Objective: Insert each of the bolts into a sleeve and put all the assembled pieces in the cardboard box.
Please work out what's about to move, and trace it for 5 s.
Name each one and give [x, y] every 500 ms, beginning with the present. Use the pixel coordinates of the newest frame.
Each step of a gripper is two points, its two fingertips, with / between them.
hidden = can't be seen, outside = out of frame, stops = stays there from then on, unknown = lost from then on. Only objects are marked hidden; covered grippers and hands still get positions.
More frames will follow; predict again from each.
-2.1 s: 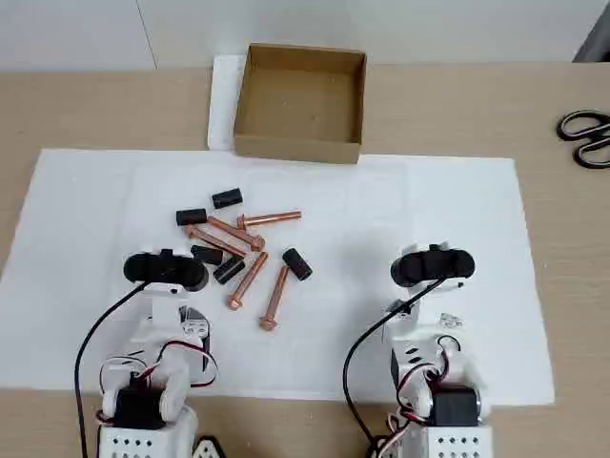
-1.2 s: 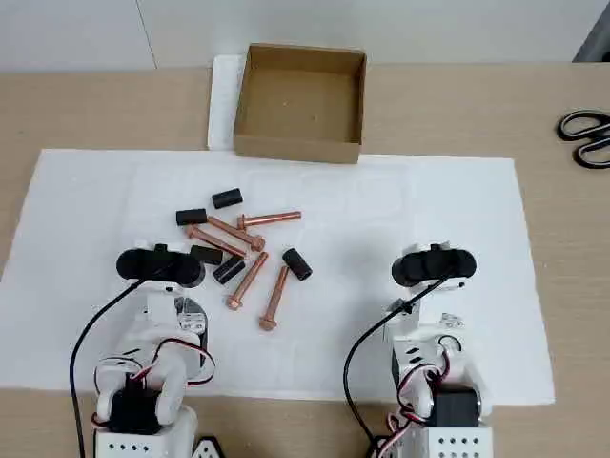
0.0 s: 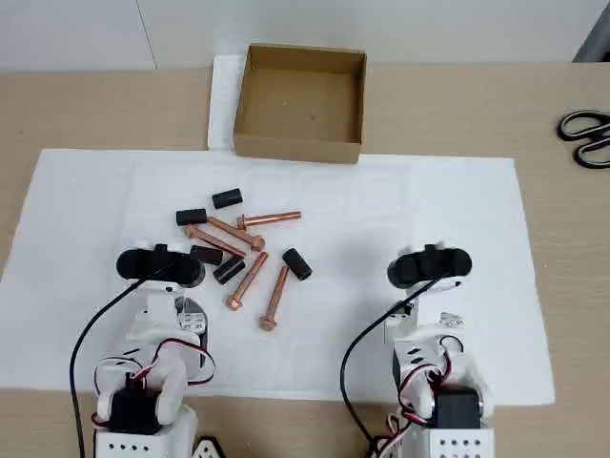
right gripper: [404, 275]/[412, 273] [385, 277]/[394, 273] [307, 244]/[319, 237] [298, 256]/[315, 245] [290, 268]/[310, 253] [283, 275]/[307, 257] [283, 263]/[308, 247] [282, 251]/[309, 236] [283, 248]/[309, 234] [284, 259]/[309, 246] [286, 268]/[307, 256]

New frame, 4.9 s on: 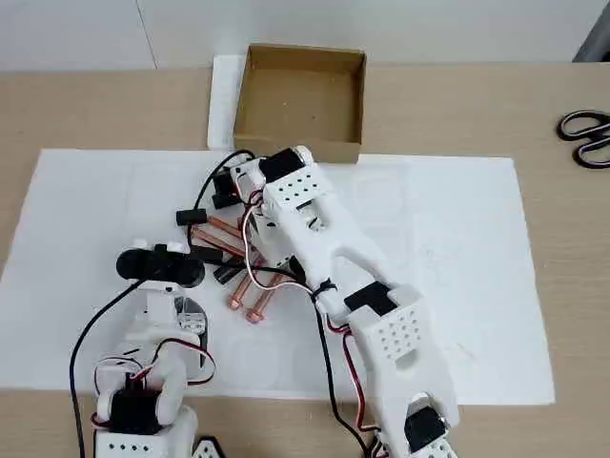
black sleeve: [298, 266] [297, 269] [306, 257] [390, 196] [419, 198] [422, 201] [422, 202] [422, 204] [421, 205] [414, 196] [402, 180]
copper bolt: [269, 219] [269, 219] [269, 219] [269, 219] [269, 219] [270, 224] [271, 226] [272, 226] [270, 222] [262, 206] [250, 183]
left gripper: [174, 275]/[182, 275] [174, 275]/[182, 275] [158, 268]/[166, 268] [200, 208]/[211, 216] [237, 205]/[245, 227] [241, 210]/[246, 235] [242, 192]/[247, 215] [248, 205]/[253, 231] [256, 214]/[259, 232] [253, 203]/[258, 213] [242, 185]/[251, 190]
right gripper: [285, 267]/[308, 255] [288, 272]/[306, 261] [296, 258]/[315, 248] [381, 195]/[400, 193] [409, 195]/[430, 195] [412, 198]/[433, 198] [412, 199]/[433, 199] [411, 201]/[432, 201] [411, 202]/[432, 202] [402, 194]/[425, 193] [388, 180]/[413, 177]

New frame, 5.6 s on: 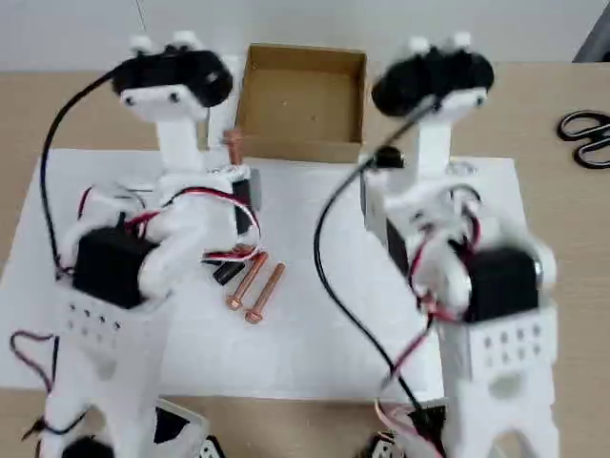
black sleeve: [387, 160] [380, 194] hidden hidden hidden hidden hidden [350, 235] [355, 186] [323, 114] [311, 97]
copper bolt: [234, 156] [254, 116] [315, 121] [342, 156] [334, 184] [334, 201] [337, 220] [352, 227] [372, 219] hidden [309, 92]
left gripper: [228, 164]/[243, 163] [250, 129]/[268, 124] [307, 133]/[329, 132] [332, 165]/[355, 167] [325, 189]/[347, 193] [325, 205]/[347, 208] [319, 215]/[347, 214] [254, 203]/[280, 198] [143, 201]/[153, 199] [85, 236]/[94, 234] [57, 251]/[67, 250]
right gripper: [372, 163]/[398, 157] [366, 191]/[392, 184] [343, 216]/[368, 207] [327, 225]/[352, 214] [325, 227]/[350, 216] [324, 231]/[348, 220] [324, 231]/[348, 220] [337, 227]/[362, 217] [343, 183]/[368, 175] [313, 116]/[334, 110] [300, 97]/[329, 91]

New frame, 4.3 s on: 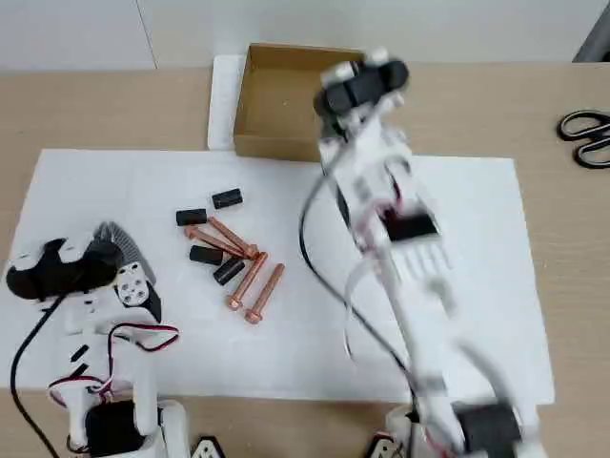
black sleeve: [332, 125] [311, 97] hidden [338, 131] [344, 131] [345, 132] [345, 132] [345, 132] [345, 132] hidden hidden
copper bolt: hidden [309, 92] hidden [343, 120] [346, 120] [347, 120] [347, 120] [347, 120] [347, 120] hidden hidden
black sleeve: [227, 198] [227, 198] [227, 198] [227, 198] [227, 198] hidden hidden hidden hidden hidden [335, 207]
left gripper: [101, 226]/[110, 223] [62, 250]/[71, 249] [53, 253]/[62, 251] stops
right gripper: [322, 128]/[343, 120] [300, 99]/[321, 94] [294, 103]/[330, 95] [265, 148]/[295, 132] [253, 174]/[275, 151] [232, 201]/[243, 174] [226, 210]/[232, 183] [227, 210]/[228, 188] [242, 209]/[244, 192] [276, 208]/[286, 197] [310, 207]/[328, 201]

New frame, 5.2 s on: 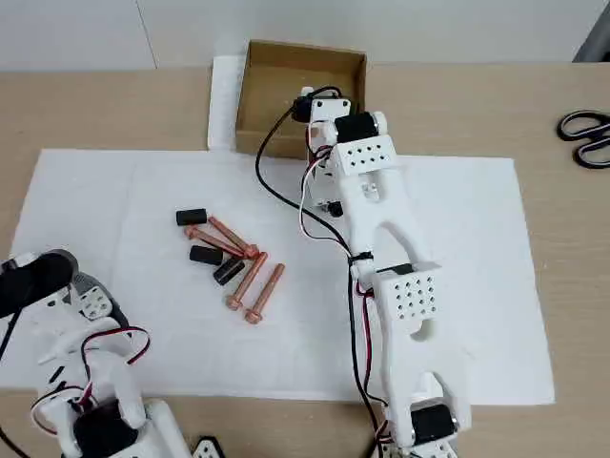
black sleeve: [335, 207] [338, 213] [331, 212] [316, 205] hidden [350, 242] [400, 249] [423, 271] stops
left gripper: [55, 254]/[65, 252] [55, 254]/[65, 252] [64, 254]/[74, 252] [108, 254]/[117, 252] [121, 250]/[131, 249] [126, 251]/[137, 249] [175, 222]/[185, 227] [244, 257]/[261, 264] [250, 277]/[272, 286] [252, 297]/[273, 309] [262, 296]/[275, 303]
right gripper: [324, 207]/[345, 203] [326, 210]/[348, 205] [320, 214]/[341, 208] [308, 206]/[328, 200] [313, 181]/[334, 174] [334, 237]/[357, 228] [387, 252]/[412, 245] [408, 270]/[434, 266] stops

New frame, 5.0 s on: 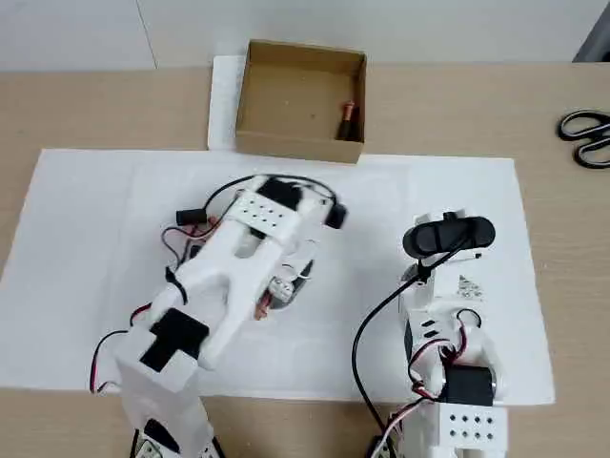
black sleeve: [423, 273] [423, 273] [423, 273] [423, 273] [423, 273] [423, 273] [423, 273] [414, 264] [369, 219] [363, 208] [352, 211]
copper bolt: [272, 291] [301, 272] [320, 230] [327, 238] [327, 238] [327, 238] [326, 239] [319, 236] [294, 188] [276, 148] [297, 143]
left gripper: [262, 296]/[275, 303] [285, 266]/[284, 280] [297, 221]/[296, 245] [301, 195]/[324, 207] [307, 194]/[327, 204] [306, 218]/[314, 238] [312, 227]/[307, 249] [310, 224]/[305, 232] [280, 177]/[294, 172] [260, 135]/[278, 127] [277, 129]/[297, 120]
right gripper: [408, 272]/[434, 267] [408, 272]/[434, 267] [408, 272]/[434, 267] [408, 272]/[434, 267] [408, 272]/[434, 267] [408, 272]/[434, 267] [408, 272]/[434, 267] [399, 263]/[425, 257] [356, 218]/[379, 206] [348, 205]/[373, 193] [336, 208]/[361, 196]

